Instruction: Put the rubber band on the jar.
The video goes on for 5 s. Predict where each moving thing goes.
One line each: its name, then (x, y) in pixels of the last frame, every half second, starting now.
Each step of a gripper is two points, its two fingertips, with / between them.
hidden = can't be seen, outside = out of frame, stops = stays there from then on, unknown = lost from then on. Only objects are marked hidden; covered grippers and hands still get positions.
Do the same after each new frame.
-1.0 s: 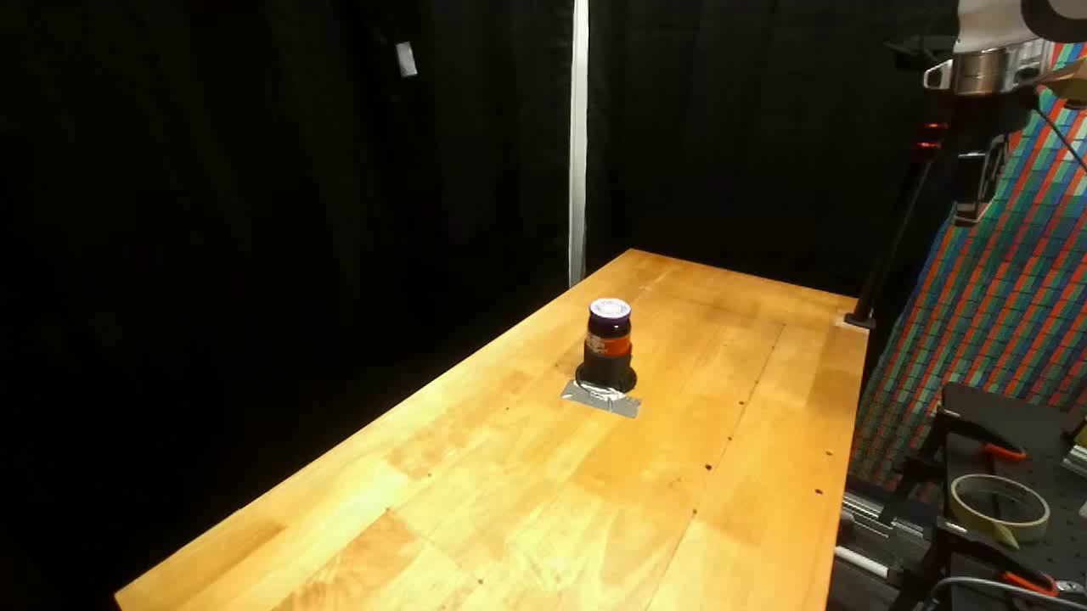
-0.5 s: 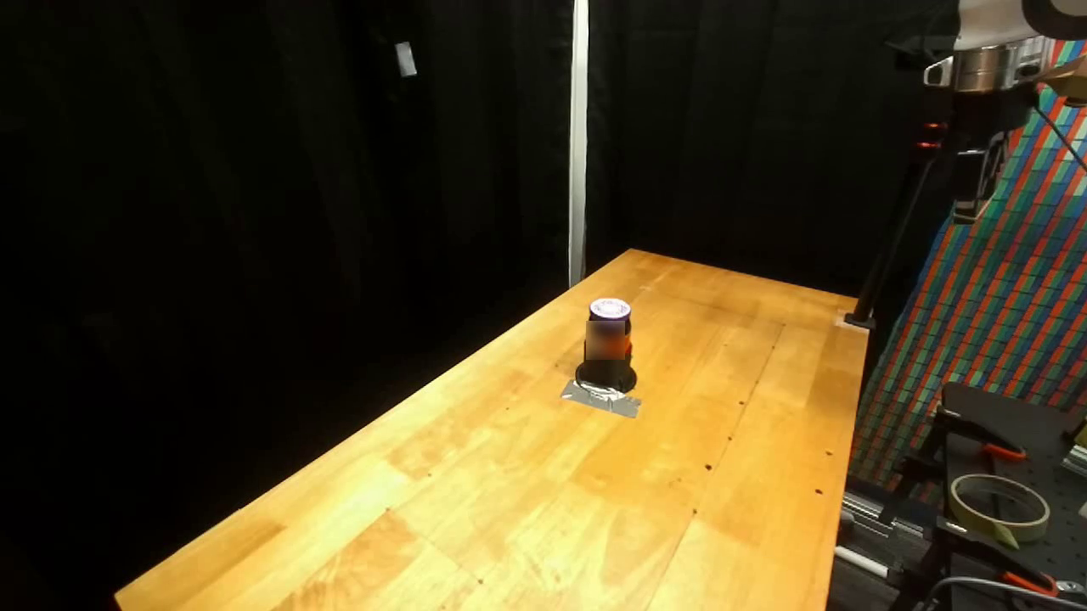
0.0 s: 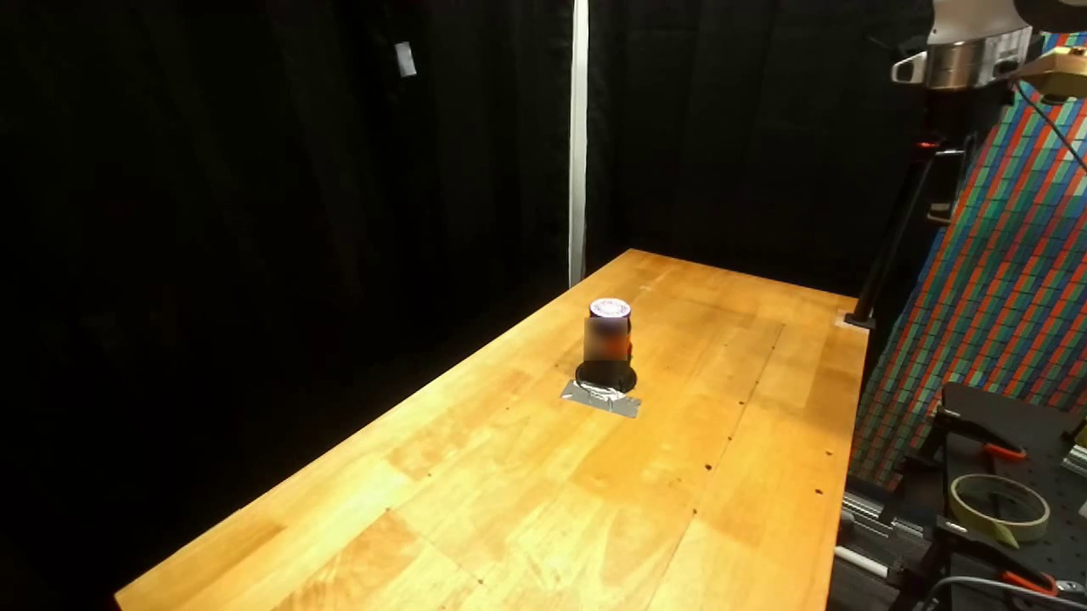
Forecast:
thin rubber band: (943, 209) (855, 228) (748, 251) (667, 276) (619, 298) (601, 303) (601, 309) (596, 308) (594, 308) (607, 314) (624, 317)
gripper: (950, 198)/(940, 224) (850, 214)/(855, 244) (745, 236)/(731, 264) (672, 268)/(650, 291) (628, 294)/(604, 318) (613, 291)/(587, 313) (617, 302)/(591, 325) (616, 302)/(590, 324) (610, 300)/(581, 321) (624, 308)/(599, 328) (653, 310)/(631, 331)

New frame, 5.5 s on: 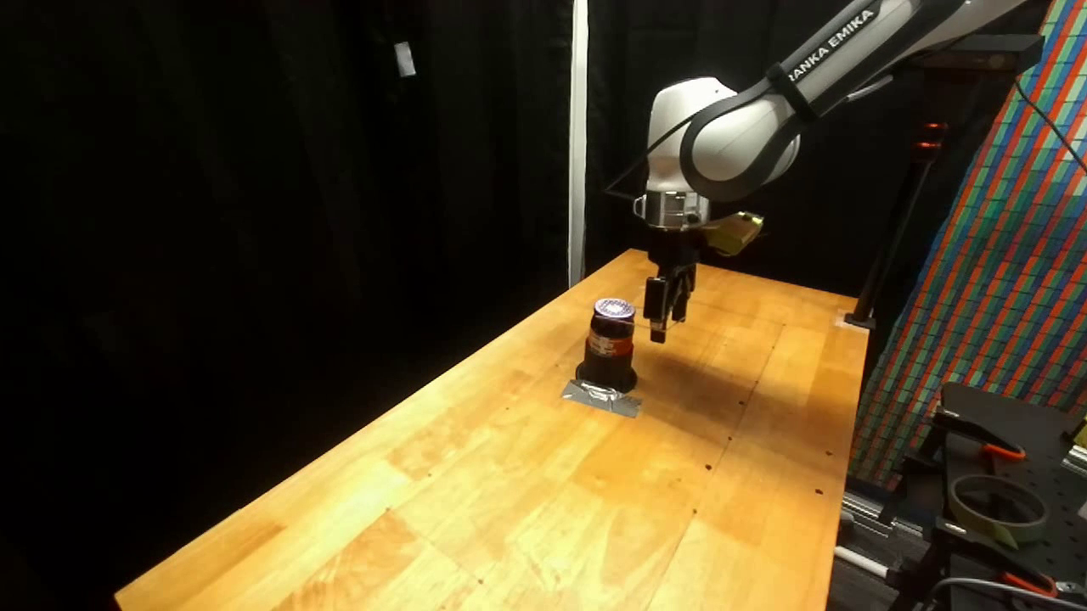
gripper: (679, 320)/(660, 341) (678, 336)/(659, 359) (676, 334)/(654, 356) (678, 331)/(651, 354) (680, 333)/(651, 355) (676, 338)/(662, 350) (666, 333)/(664, 335) (664, 324)/(661, 325) (668, 320)/(666, 322) (671, 313)/(669, 314) (673, 309)/(671, 310)

